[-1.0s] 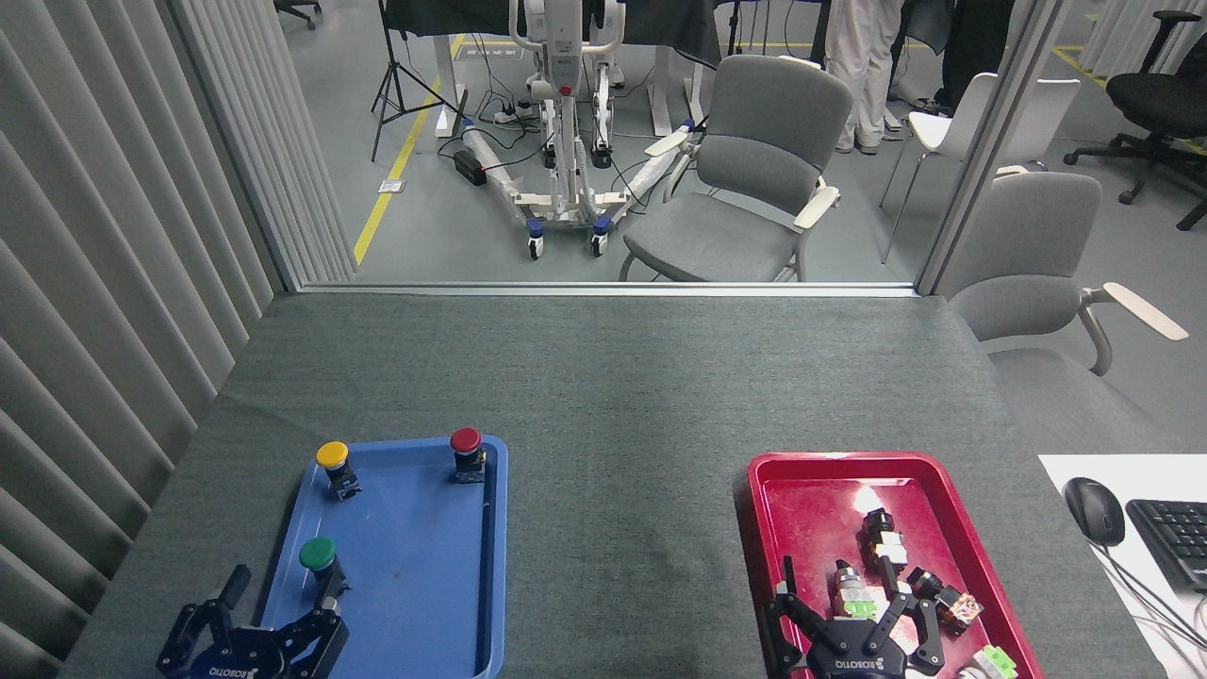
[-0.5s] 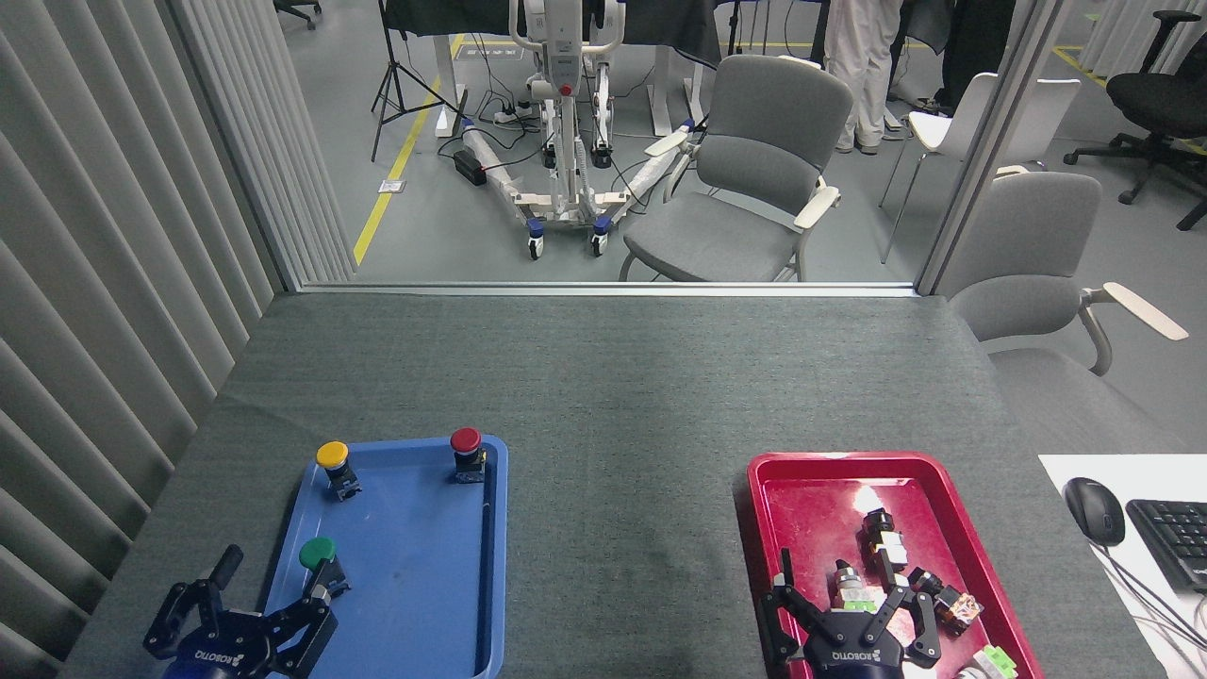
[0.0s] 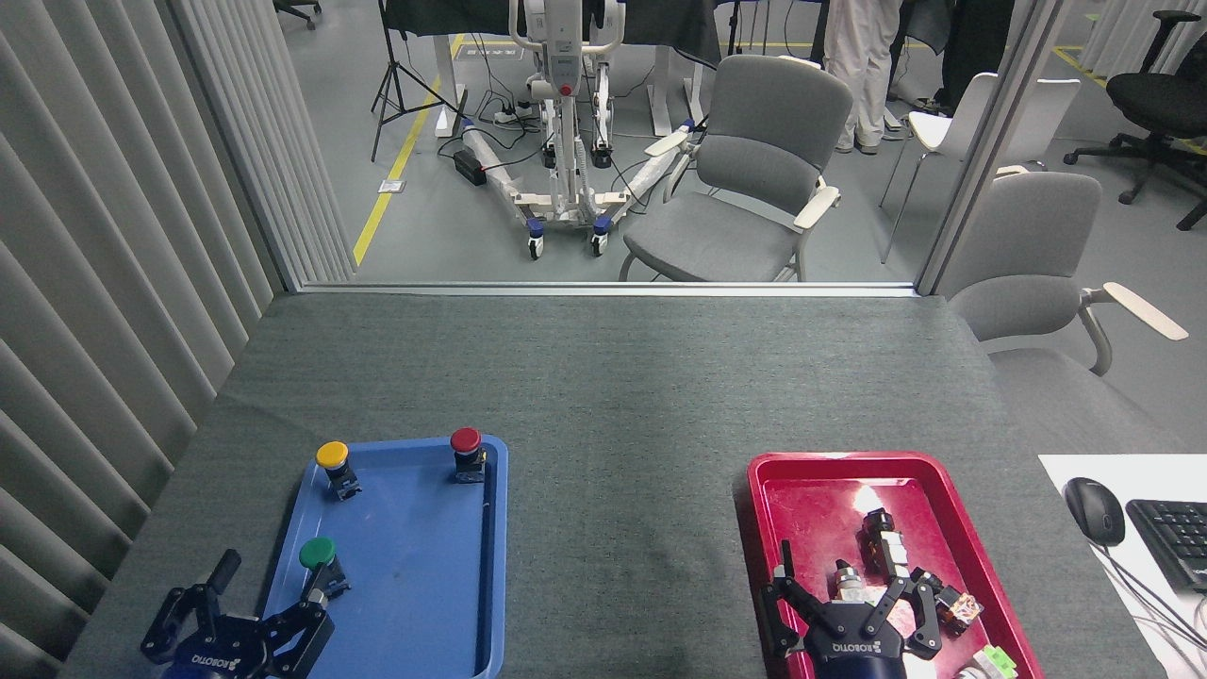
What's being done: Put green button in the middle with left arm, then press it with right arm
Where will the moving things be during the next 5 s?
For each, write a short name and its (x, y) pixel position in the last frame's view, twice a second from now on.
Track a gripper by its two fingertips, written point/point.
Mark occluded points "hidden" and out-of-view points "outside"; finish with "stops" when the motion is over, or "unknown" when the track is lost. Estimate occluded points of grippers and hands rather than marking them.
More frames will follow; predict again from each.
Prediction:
green push button: (323, 568) (323, 568) (323, 568) (323, 568) (323, 568) (323, 568) (323, 567) (327, 563) (375, 541) (568, 502) (630, 537)
robot's left gripper: (236, 546)/(318, 557) (225, 549)/(308, 559) (226, 547)/(308, 555) (236, 548)/(309, 553) (297, 581)/(368, 578) (302, 578)/(373, 573) (305, 560)/(370, 554) (323, 551)/(325, 551) (347, 517)/(347, 517) (591, 477)/(591, 477) (639, 525)/(639, 525)

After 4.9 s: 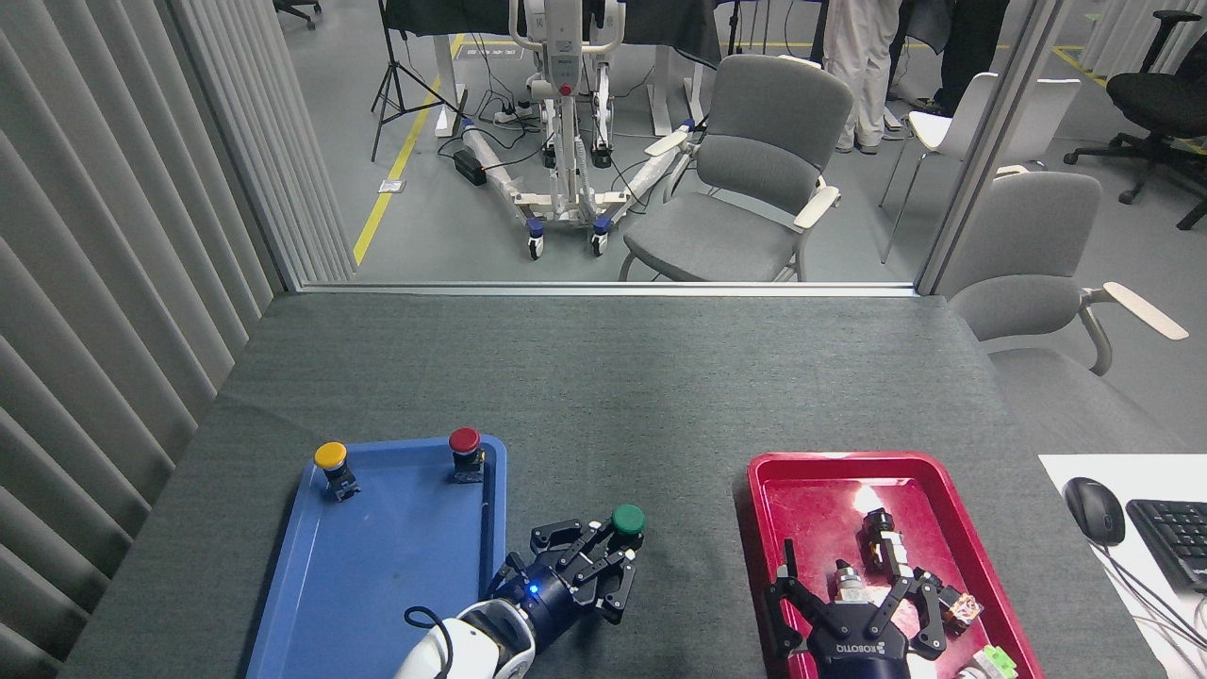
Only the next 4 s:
green push button: (626, 534) (645, 553) stops
robot's left gripper: (633, 520)/(633, 520) (621, 512)/(677, 556) (575, 506)/(634, 543) (358, 516)/(432, 533) (227, 520)/(312, 519) (176, 529)/(268, 524) (164, 546)/(255, 538) (187, 522)/(276, 514) (264, 498)/(347, 498)
robot's right gripper: (880, 539)/(790, 541) (878, 537)/(791, 539) (806, 531)/(806, 531) (733, 519)/(733, 519) (651, 527)/(651, 527) (644, 530)/(644, 530) (707, 471)/(627, 488) (830, 536)/(745, 539) (846, 560)/(761, 564)

